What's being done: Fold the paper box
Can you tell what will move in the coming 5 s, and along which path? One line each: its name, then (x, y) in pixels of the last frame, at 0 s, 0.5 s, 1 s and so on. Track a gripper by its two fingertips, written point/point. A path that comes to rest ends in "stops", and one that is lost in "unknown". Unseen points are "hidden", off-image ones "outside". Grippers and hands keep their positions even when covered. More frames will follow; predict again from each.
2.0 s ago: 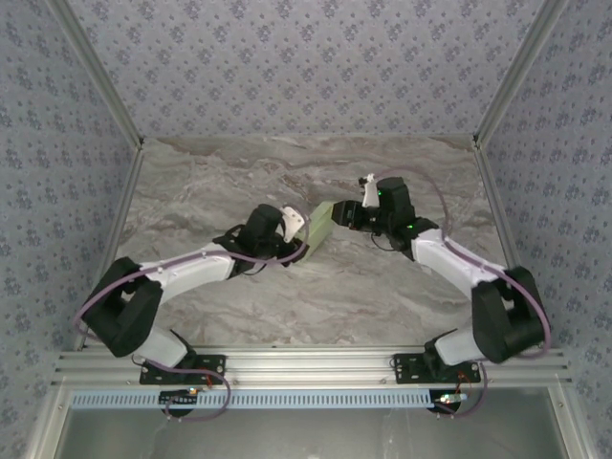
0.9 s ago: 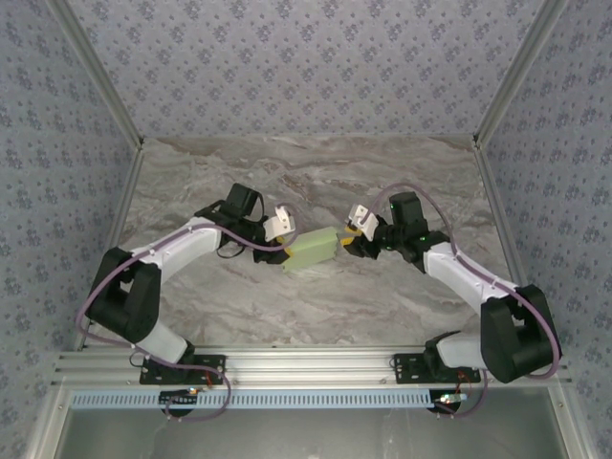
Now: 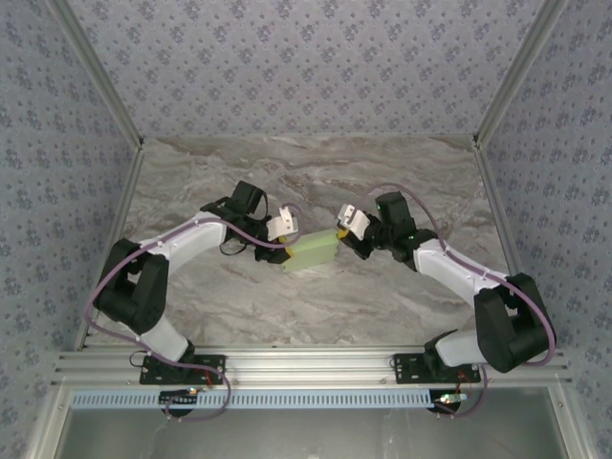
robot's left gripper: (290, 245)/(292, 256) (290, 245)/(292, 257) (292, 244)/(294, 255) (292, 243)/(295, 254) (292, 243)/(295, 253) (293, 241)/(296, 253) (288, 226)/(296, 244) (279, 235)/(288, 245) (281, 238)/(284, 241) (282, 236)/(284, 237) (285, 235)/(285, 235)

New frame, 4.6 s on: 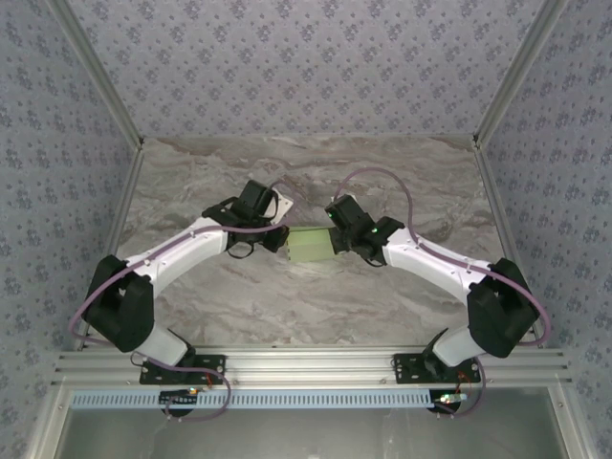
light green paper box: (313, 244) (313, 243) (313, 242) (313, 243) (311, 245) (311, 246) (313, 245) (315, 246) (316, 246) (314, 253) (312, 267)
robot's left gripper: (283, 236)/(284, 237) (286, 234)/(286, 234) (287, 233)/(287, 233) (283, 240)/(287, 240) (268, 229)/(284, 230) (274, 235)/(288, 232) (281, 236)/(289, 235) (284, 239)/(291, 237) (283, 242)/(290, 240) (284, 244)/(290, 243) (280, 261)/(287, 261)
robot's right gripper: (344, 233)/(344, 232) (343, 232)/(344, 232) (343, 233)/(344, 233) (343, 233)/(343, 232) (340, 233)/(341, 233) (340, 234)/(340, 233) (338, 236)/(347, 233) (338, 225)/(353, 222) (338, 231)/(346, 231) (337, 235)/(343, 235) (335, 262)/(343, 260)

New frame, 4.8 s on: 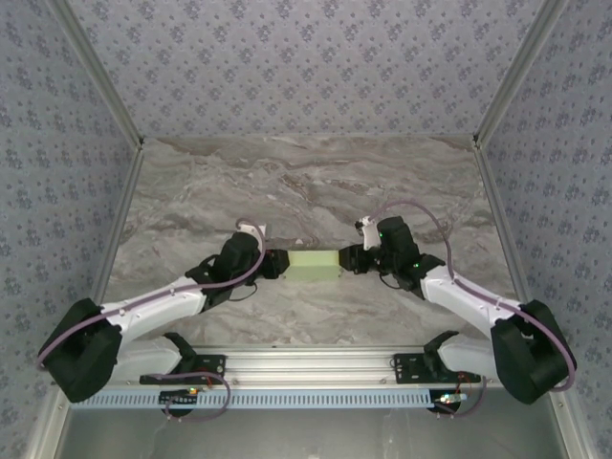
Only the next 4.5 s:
light green paper box: (313, 265) (310, 270) (308, 274) (307, 278) (307, 278) (307, 270) stops
robot's left gripper: (281, 257)/(288, 257) (278, 263)/(288, 262) (276, 276)/(288, 275) (271, 287)/(284, 285) (271, 276)/(284, 274) (272, 249)/(286, 246) (222, 222)/(253, 220) (160, 228)/(194, 219) (174, 225)/(206, 221) (174, 223)/(206, 220)
robot's right gripper: (337, 256)/(343, 255) (334, 265)/(345, 264) (331, 277)/(340, 276) (332, 289)/(341, 287) (329, 276)/(340, 275) (328, 243)/(339, 245) (370, 209)/(399, 207) (419, 232)/(454, 236) (407, 224)/(439, 225) (409, 219)/(441, 220)

